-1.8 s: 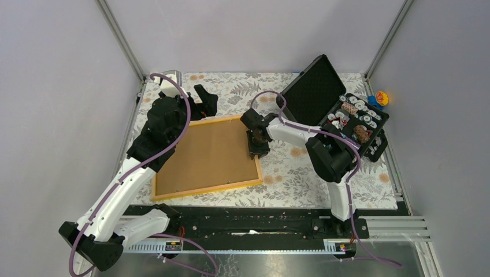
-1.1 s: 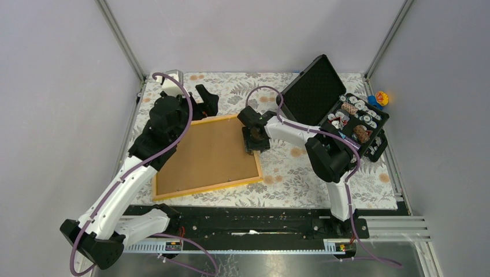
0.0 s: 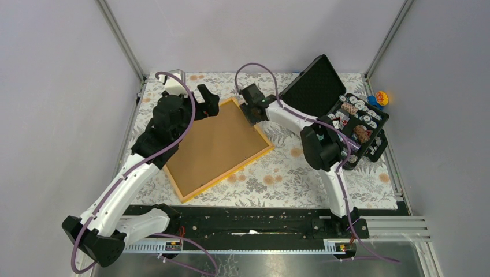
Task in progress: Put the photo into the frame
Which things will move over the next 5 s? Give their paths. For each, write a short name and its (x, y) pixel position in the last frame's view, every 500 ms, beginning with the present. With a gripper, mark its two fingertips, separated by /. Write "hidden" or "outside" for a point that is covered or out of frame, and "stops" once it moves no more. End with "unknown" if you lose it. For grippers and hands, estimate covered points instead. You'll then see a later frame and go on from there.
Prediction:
yellow wooden picture frame: (210, 147) (210, 147) (208, 147) (207, 146) (212, 152) (215, 151) (204, 142) (200, 138) (194, 139) stops
robot's left gripper: (195, 100)/(218, 96) (194, 100)/(218, 96) (194, 100)/(217, 96) (193, 99)/(216, 95) (193, 99)/(216, 95) (200, 101)/(223, 98) (217, 135)/(236, 131) (232, 161)/(253, 165) (229, 155)/(248, 160) (222, 157)/(244, 163) (203, 151)/(225, 147)
robot's right gripper: (254, 121)/(264, 115) (253, 143)/(267, 145) (252, 156)/(263, 164) (251, 154)/(255, 157) (257, 134)/(257, 134) (259, 127)/(259, 127) (250, 125)/(250, 125) (246, 124)/(246, 124) (243, 122)/(243, 122) (243, 123)/(245, 125) (235, 126)/(247, 131)

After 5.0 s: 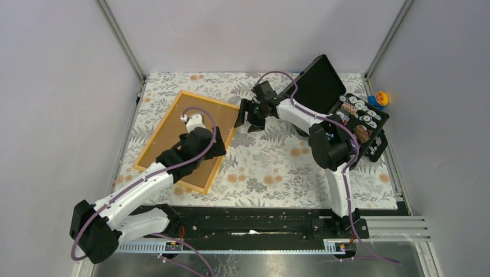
yellow wooden picture frame: (191, 139) (191, 139) (191, 139) (191, 139) (192, 140) (192, 143) (192, 144) (191, 142) (191, 136) (196, 130) (197, 130)
robot's left gripper: (202, 149)/(223, 145) (216, 146)/(226, 145) (222, 147)/(229, 147) (222, 147)/(229, 147) (225, 147)/(226, 147) (225, 145)/(226, 145) (225, 145)/(226, 145) (219, 136)/(238, 140) (212, 136)/(234, 145) (210, 139)/(226, 148) (207, 138)/(216, 143)
robot's right gripper: (235, 127)/(248, 131) (246, 139)/(261, 139) (249, 154)/(262, 153) (248, 156)/(263, 157) (246, 146)/(260, 153) (236, 130)/(247, 140) (224, 130)/(232, 137) (221, 129)/(224, 132) (220, 124)/(223, 128) (224, 117)/(227, 121) (225, 116)/(227, 120)

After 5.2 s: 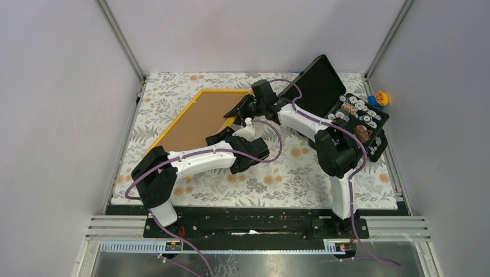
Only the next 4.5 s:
yellow wooden picture frame: (197, 129) (200, 128) (208, 124) (218, 115) (214, 112) (228, 120) (231, 125) (229, 133) stops
robot's left gripper: (207, 138)/(213, 142) (208, 137)/(213, 141) (217, 126)/(222, 130) (221, 98)/(227, 99) (190, 99)/(195, 97) (198, 116)/(202, 114) (193, 131)/(197, 128) (189, 146)/(193, 144) (182, 126)/(196, 120) (181, 68)/(200, 69)
robot's right gripper: (225, 116)/(228, 120) (225, 109)/(232, 119) (253, 73)/(267, 84) (284, 69)/(303, 76) (280, 84)/(299, 91) (278, 90)/(297, 96) (286, 95)/(306, 99) (293, 99)/(315, 101) (314, 98)/(338, 101) (344, 104)/(370, 107)

